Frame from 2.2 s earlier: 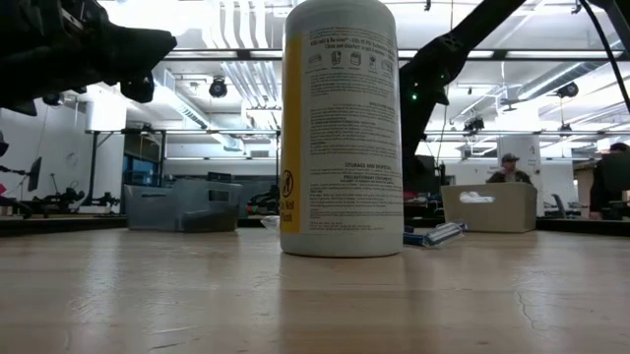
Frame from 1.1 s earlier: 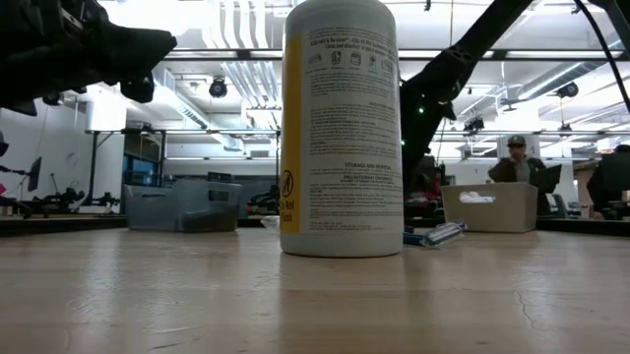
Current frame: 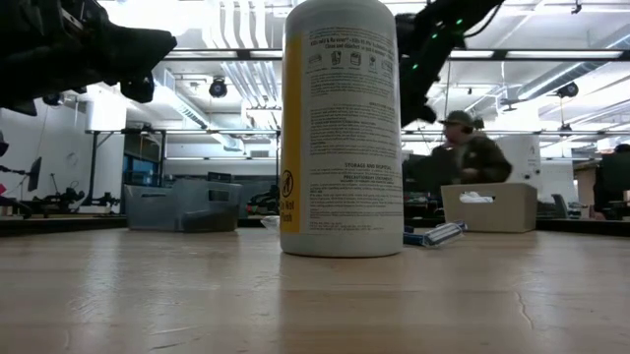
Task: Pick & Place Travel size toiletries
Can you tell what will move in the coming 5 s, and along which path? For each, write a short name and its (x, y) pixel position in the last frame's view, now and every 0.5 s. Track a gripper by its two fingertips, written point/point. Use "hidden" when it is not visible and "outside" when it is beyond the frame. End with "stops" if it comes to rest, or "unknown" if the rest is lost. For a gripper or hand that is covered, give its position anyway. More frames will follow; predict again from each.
white toiletry packet in clear wrapper: hidden (427, 146) (464, 163) (481, 169) (492, 178) (496, 189) (498, 196) (497, 198) (494, 204) (491, 205) hidden
robot's right gripper: (383, 137)/(383, 137) (430, 124)/(430, 124) (471, 149)/(471, 149) (479, 144)/(479, 144) (495, 151)/(495, 151) (491, 150)/(498, 152) (480, 145)/(499, 153) (495, 168)/(509, 170) (496, 202)/(502, 204) (479, 179)/(484, 181) (457, 162)/(472, 169)

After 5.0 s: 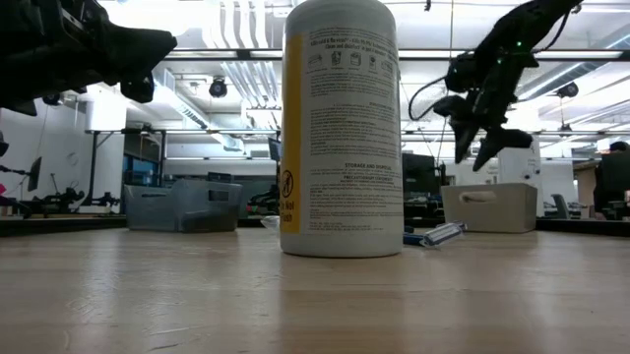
robot's right gripper: (457, 162)/(472, 169) (419, 119)/(431, 127) (383, 112)/(390, 119) (338, 130)/(345, 138) (325, 169)/(339, 180) (307, 211)/(324, 219) (315, 218)/(322, 222) (317, 194)/(317, 194) (316, 146)/(316, 146) (322, 115)/(322, 115) (347, 96)/(347, 96)

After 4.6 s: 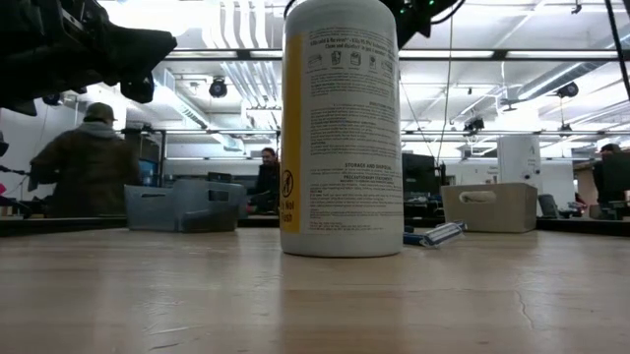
small wrapped white soap: hidden hidden hidden (429, 115) (454, 133) (471, 145) (485, 150) (507, 157) (506, 166) hidden hidden
robot's right gripper: (325, 108)/(325, 108) (357, 96)/(357, 96) (405, 98)/(405, 98) (438, 113)/(438, 113) (463, 132)/(463, 132) (478, 143)/(478, 143) (477, 142)/(477, 142) (514, 152)/(514, 152) (510, 159)/(511, 159) (500, 161)/(516, 165) (486, 152)/(507, 158)

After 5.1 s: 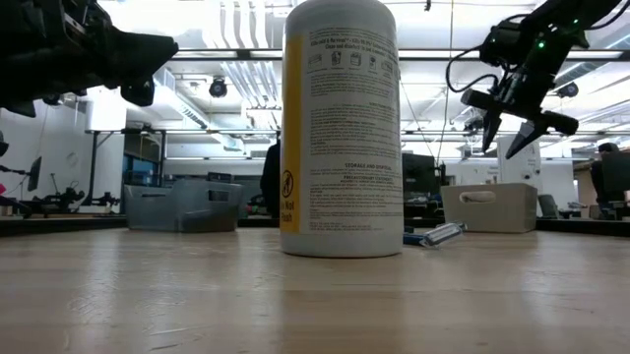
robot's right gripper: (483, 151)/(505, 157) (460, 141)/(477, 150) (445, 116)/(457, 129) (434, 79)/(443, 95) (441, 68)/(447, 85) (445, 60)/(451, 81) (443, 109)/(450, 129) (413, 175)/(424, 184) (400, 148)/(410, 157) (424, 99)/(426, 111) (527, 35)/(526, 36)

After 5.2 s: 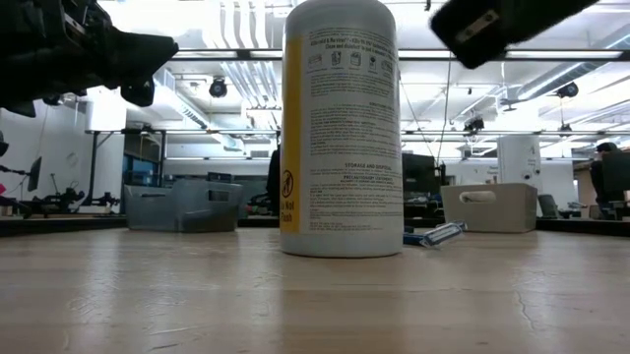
white and yellow wipes canister: (342, 128) (340, 128) (339, 128) (339, 128) (328, 138) (320, 152) (321, 161) (329, 166) (336, 172) (344, 175) (348, 175)
robot's right gripper: (519, 41)/(519, 41) (541, 69)/(540, 69) outside (365, 130)/(365, 130) (343, 163)/(343, 163) (308, 172)/(308, 172) (281, 170)/(281, 170) (285, 170)/(285, 170) (295, 170)/(295, 170) (305, 125)/(305, 125) (367, 83)/(367, 83)

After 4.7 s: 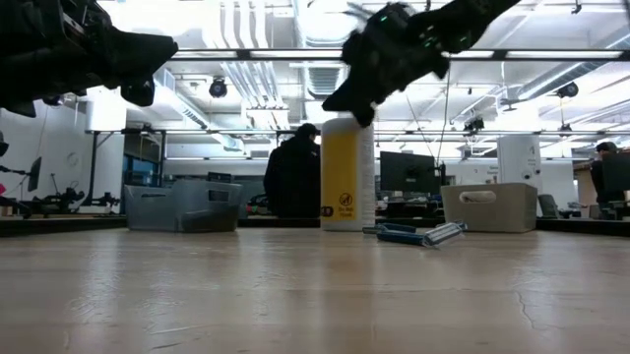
robot's left gripper: (179, 57)/(176, 52) (179, 56)/(176, 52) (179, 56)/(176, 52) (179, 56)/(176, 52) (179, 57)/(176, 52) (179, 57)/(176, 52) (180, 57)/(176, 52) (178, 39)/(175, 32) (174, 22)/(170, 14) (205, 60)/(205, 53) (264, 38)/(265, 32)
robot's right gripper: (322, 108)/(322, 108) (399, 69)/(399, 69) (450, 78)/(450, 78) (472, 86)/(472, 86) (496, 68)/(496, 68) (514, 71)/(514, 71) (525, 86)/(525, 86) (524, 89)/(524, 89) (502, 87)/(502, 87) (490, 97)/(490, 97) (491, 100)/(491, 100)

